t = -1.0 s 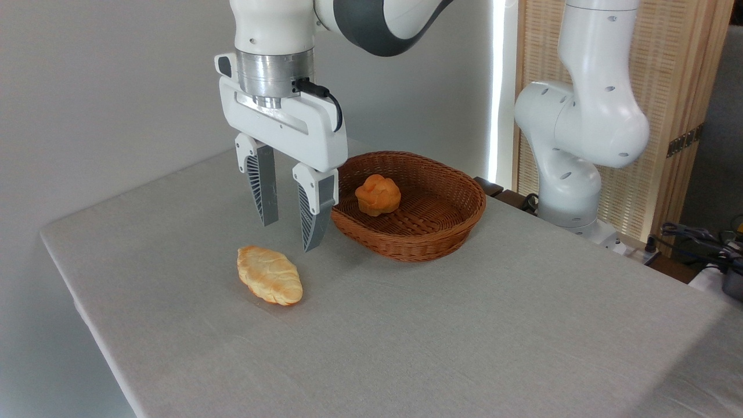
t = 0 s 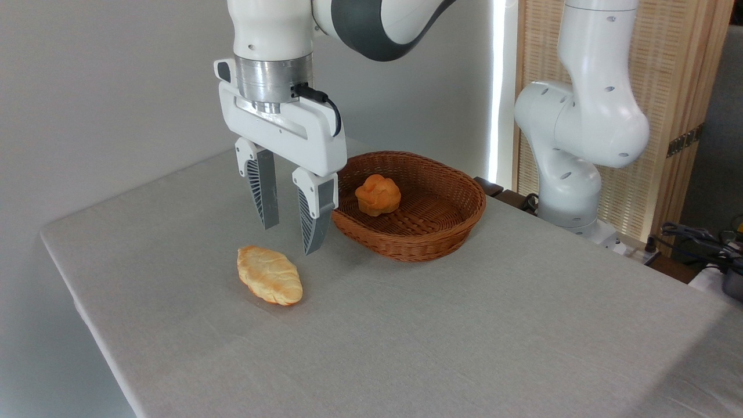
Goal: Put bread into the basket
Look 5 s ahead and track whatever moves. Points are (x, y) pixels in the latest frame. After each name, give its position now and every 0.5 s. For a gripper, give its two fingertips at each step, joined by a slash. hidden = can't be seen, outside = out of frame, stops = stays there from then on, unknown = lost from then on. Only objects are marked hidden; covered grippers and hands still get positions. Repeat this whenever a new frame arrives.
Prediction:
long pale bread: (271, 275) (271, 275) (271, 275) (271, 275) (271, 275) (274, 274) (274, 275) (272, 275) (276, 265) (296, 206) (345, 166)
robot gripper: (272, 226)/(312, 252) (273, 233)/(311, 259) (267, 238)/(296, 266) (291, 249)/(283, 281) (306, 268)/(277, 301) (303, 275)/(272, 308) (301, 278)/(276, 306) (295, 284)/(282, 297) (301, 266)/(291, 278) (322, 203)/(313, 214) (368, 158)/(361, 170)

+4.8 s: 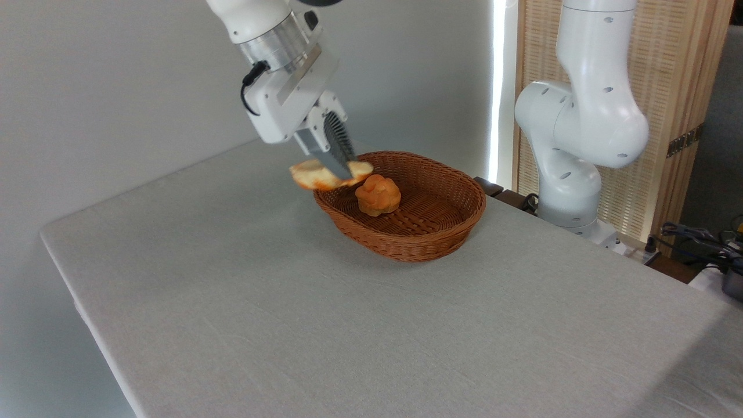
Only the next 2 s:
long pale bread: (330, 174) (367, 154) (384, 217) stops
robot gripper: (354, 167)/(347, 179) (389, 145)/(381, 158) (394, 135)/(377, 173) (351, 179)/(348, 219) (317, 214)/(325, 255)

